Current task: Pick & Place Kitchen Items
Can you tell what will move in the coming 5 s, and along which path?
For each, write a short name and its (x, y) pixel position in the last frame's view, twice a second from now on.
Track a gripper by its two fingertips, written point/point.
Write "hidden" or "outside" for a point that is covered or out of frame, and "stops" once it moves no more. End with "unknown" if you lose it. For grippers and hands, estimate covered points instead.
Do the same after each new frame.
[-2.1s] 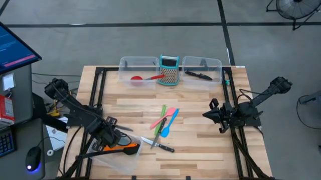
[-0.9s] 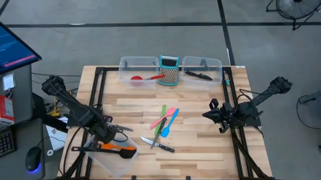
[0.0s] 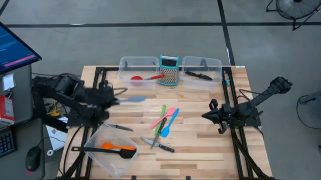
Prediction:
gray silicone spoon: (120, 102) (119, 92) (119, 85) (119, 77) (120, 74) (118, 73) (123, 72) (126, 72) (129, 72) (131, 73) (133, 75)
robot's left gripper: (120, 101)/(120, 102) (120, 89)/(120, 90) (122, 87)/(122, 87) (120, 77)/(121, 78) (120, 75)/(120, 75) (120, 73)/(120, 73) (125, 72)/(125, 73) (127, 74)/(128, 74) (130, 73)/(130, 74) (132, 73)/(132, 74) (133, 72)/(134, 74)
robot's right gripper: (201, 116)/(201, 116) (205, 114)/(205, 114) (207, 110)/(207, 110) stops

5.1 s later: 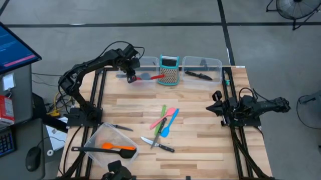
black serving spoon: (104, 152) (104, 152) (104, 152) (104, 152) (104, 152) (104, 150) (103, 148) (101, 148) (99, 147) (99, 142) (105, 136)
robot's left gripper: (133, 71)/(134, 74) (126, 72)/(127, 79) (114, 105)/(112, 112) (108, 134)/(105, 141) (102, 144)/(100, 152) (102, 143)/(100, 151) (100, 147)/(99, 149) (96, 150)/(96, 150) (95, 148)/(95, 148) (92, 147)/(92, 147) (102, 145)/(102, 145)

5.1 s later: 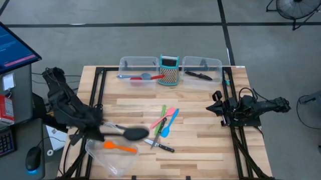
black serving spoon: (106, 135) (114, 89) (119, 62) (120, 51) (118, 64) (119, 72) (119, 72) (122, 71) (124, 71) (127, 70) (129, 69)
robot's left gripper: (105, 140)/(105, 140) (116, 85)/(116, 85) (117, 61)/(117, 61) (119, 57)/(119, 57) (116, 69)/(116, 69) (115, 75)/(115, 75) (115, 74)/(115, 74) (118, 73)/(118, 73) (120, 73)/(120, 73) (123, 72)/(123, 72) (124, 71)/(124, 71)

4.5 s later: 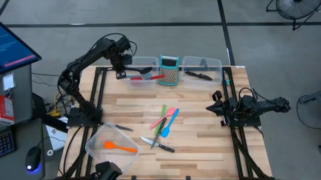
black serving spoon: (127, 70) (129, 69) (130, 70) (131, 69) (132, 74) stops
robot's left gripper: (123, 72)/(123, 72) (124, 71)/(124, 71) (126, 72)/(126, 72) (127, 71)/(127, 71) (127, 69)/(128, 72) (128, 57)/(130, 64) (146, 88)/(147, 96) (153, 113)/(155, 120) (157, 115)/(159, 122) (156, 117)/(158, 124) (157, 121)/(157, 122)

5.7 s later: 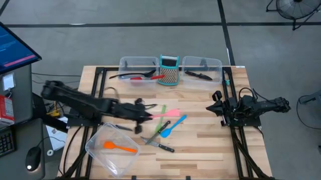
pink silicone spatula: (161, 115) (145, 125) (129, 135) (112, 145) stops
robot's left gripper: (153, 117)/(153, 118) (117, 126)/(117, 127) (103, 144)/(103, 144) (105, 143)/(105, 144) (106, 143)/(105, 144) (106, 143)/(104, 148) (111, 142)/(108, 148) (111, 95)/(113, 102) (116, 99)/(117, 107) (105, 113)/(105, 120) (106, 115)/(105, 121)

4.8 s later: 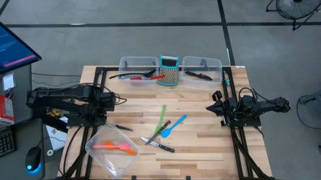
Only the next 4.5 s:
robot's left gripper: (106, 115)/(105, 121) (110, 115)/(109, 122) (116, 116)/(116, 123) (120, 118)/(120, 124) (123, 112)/(126, 117) (124, 113)/(127, 119) (119, 118)/(122, 122) (118, 122)/(118, 122) (116, 126)/(116, 126) (118, 128)/(118, 128)

